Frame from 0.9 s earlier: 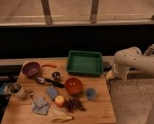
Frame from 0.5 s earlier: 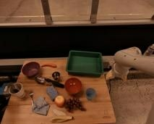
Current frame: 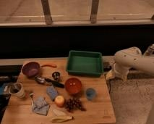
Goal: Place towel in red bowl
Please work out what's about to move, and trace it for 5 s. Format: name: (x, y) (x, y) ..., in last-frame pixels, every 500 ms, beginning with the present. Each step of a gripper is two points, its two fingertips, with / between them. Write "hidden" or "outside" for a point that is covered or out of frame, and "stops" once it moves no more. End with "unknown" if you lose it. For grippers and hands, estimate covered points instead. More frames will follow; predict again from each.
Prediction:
robot's right gripper: (107, 79)/(122, 79) (107, 79)/(122, 79) (107, 79)/(122, 79) (98, 82)/(113, 80) (79, 85)/(93, 79) (70, 89)/(84, 81) (70, 89)/(83, 81) (53, 93)/(64, 81) (41, 99)/(51, 85) (39, 101)/(49, 87) (28, 109)/(37, 93)

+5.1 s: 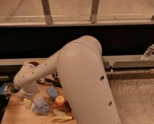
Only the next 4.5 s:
grey-blue towel: (41, 106) (42, 107) (41, 108) (40, 110) (40, 105) (45, 91) (59, 81) (65, 83) (69, 88) (70, 89)
robot's right gripper: (29, 109)/(37, 94) (35, 112)/(43, 98) (35, 112)/(41, 102) (37, 108)/(38, 107) (37, 103)/(38, 102) (41, 87)/(42, 86) (57, 75)/(58, 74) (69, 82)/(70, 80) (64, 89)/(73, 83) (62, 87)/(75, 78)

